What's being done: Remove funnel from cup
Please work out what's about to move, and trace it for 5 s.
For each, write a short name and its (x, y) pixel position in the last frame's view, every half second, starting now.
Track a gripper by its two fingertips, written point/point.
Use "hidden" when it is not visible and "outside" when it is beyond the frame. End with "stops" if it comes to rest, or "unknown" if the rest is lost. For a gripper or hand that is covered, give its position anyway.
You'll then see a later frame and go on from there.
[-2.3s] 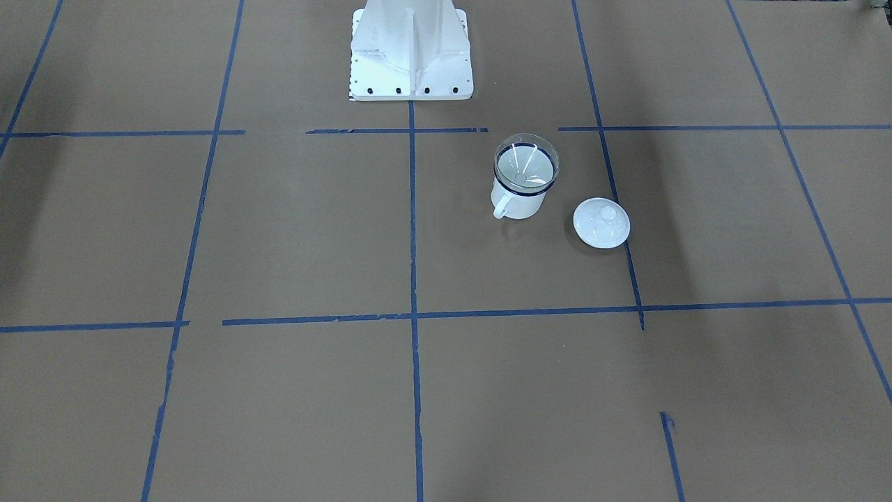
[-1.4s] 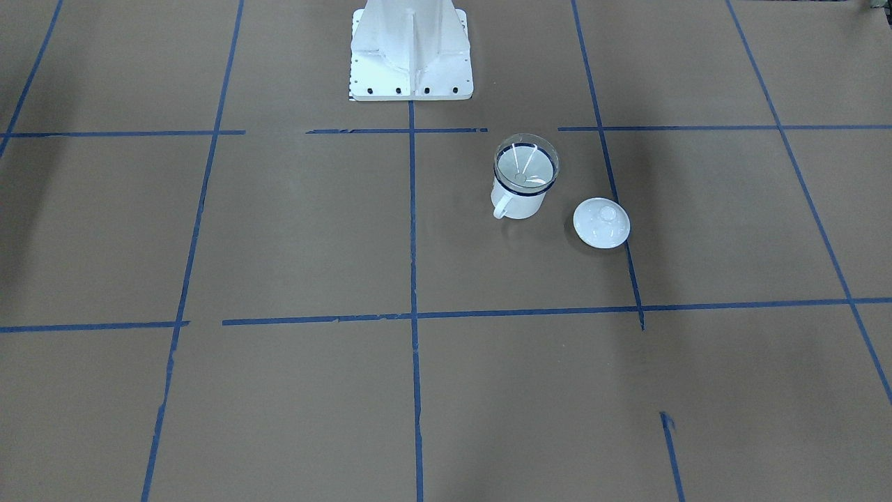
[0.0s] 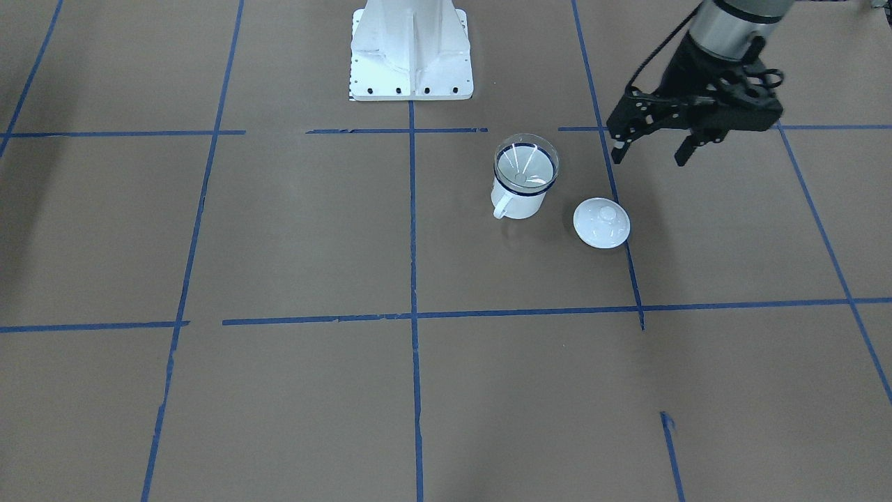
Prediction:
clear funnel: (525, 169) (525, 169) (525, 169) (531, 162) (539, 154) (547, 145) (571, 138) (591, 199) (608, 286) (604, 326) (599, 354)
robot's left gripper: (680, 164)/(621, 161) (571, 144)/(518, 146) (527, 155)/(479, 161) (518, 166)/(476, 172) (500, 170)/(494, 171) (509, 148)/(507, 148) (538, 129)/(535, 129) (550, 184)/(548, 184) (590, 287)/(588, 288) (616, 361)/(616, 361) (595, 361)/(595, 361)

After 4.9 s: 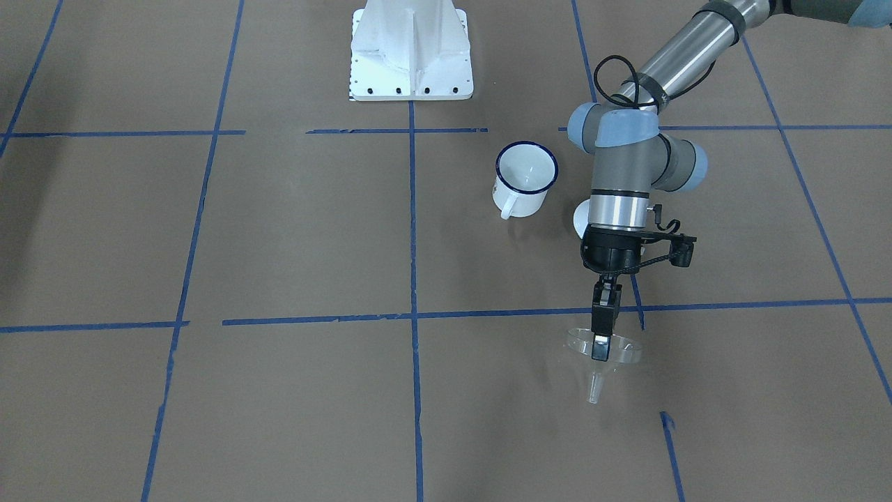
clear funnel: (602, 354) (591, 353) (580, 352) stops
robot's left gripper: (600, 360)/(600, 361) (590, 361)/(589, 362) (590, 346)/(577, 359) (603, 305)/(572, 312) (631, 250)/(584, 254) (660, 234)/(612, 237) (634, 217)/(594, 218) (617, 216)/(595, 217) (616, 218)/(595, 219) (615, 219)/(597, 219) (621, 210)/(604, 210)

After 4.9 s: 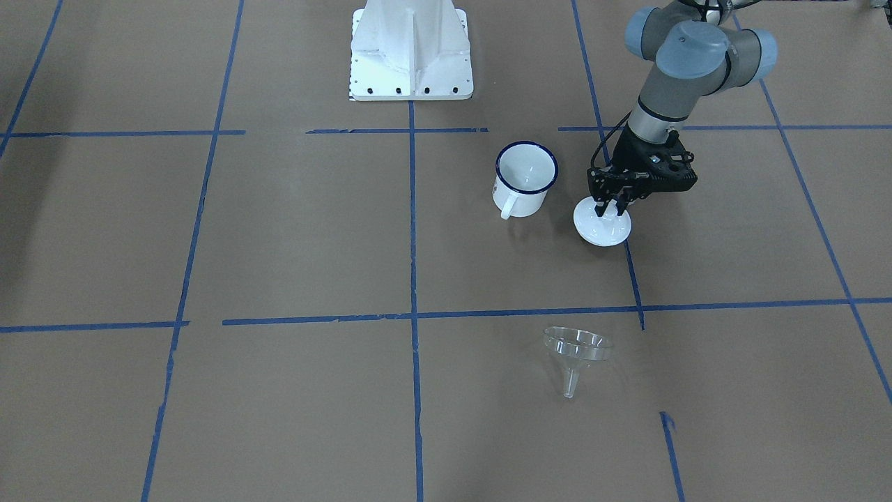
white round lid: (602, 220) (615, 191) (597, 174) (556, 165) (527, 160) stops
robot's left gripper: (617, 214)/(600, 215) (641, 187)/(623, 189) (599, 150)/(581, 152) (546, 142)/(528, 146) (539, 150)/(521, 154) stops

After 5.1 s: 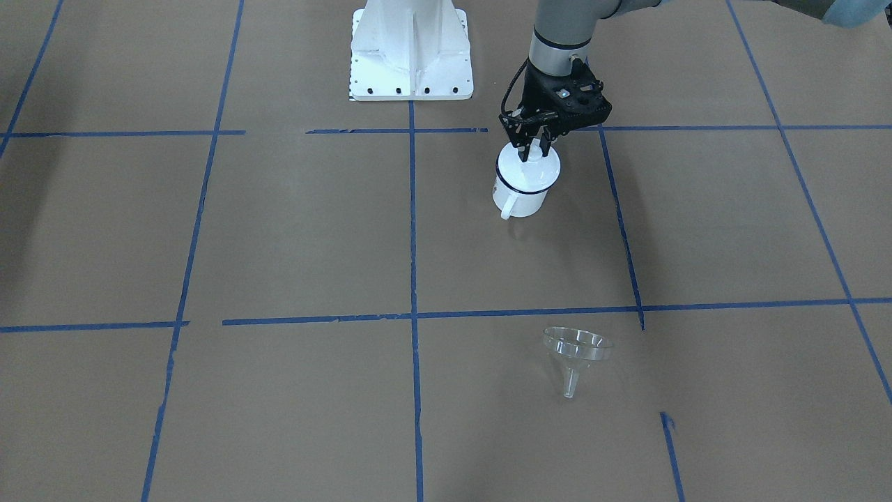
robot's left gripper: (542, 156)/(524, 160) (541, 155)/(524, 160) (544, 155)/(527, 159) (545, 154)/(528, 158) (543, 154)/(526, 157) (543, 154)/(525, 158) (551, 150)/(517, 157) (559, 146)/(512, 156) (549, 139)/(501, 147) (533, 136)/(485, 143) (522, 155)/(475, 161)

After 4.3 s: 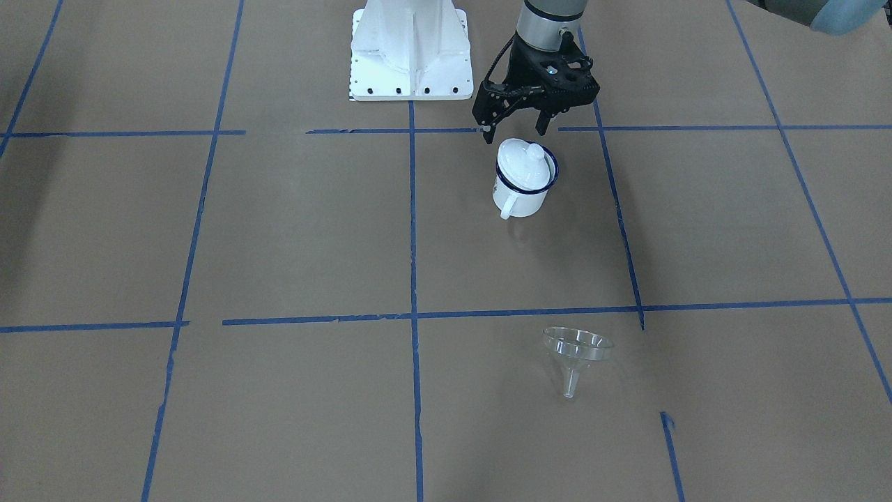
robot's left gripper: (539, 135)/(491, 142) (525, 147)/(478, 153) (519, 163)/(472, 168) (515, 165)/(468, 171) (514, 170)/(468, 175) (514, 171)/(468, 177) (512, 166)/(465, 171) (530, 161)/(481, 164) (611, 186)/(553, 186) (751, 239)/(688, 234) (891, 235)/(830, 227)

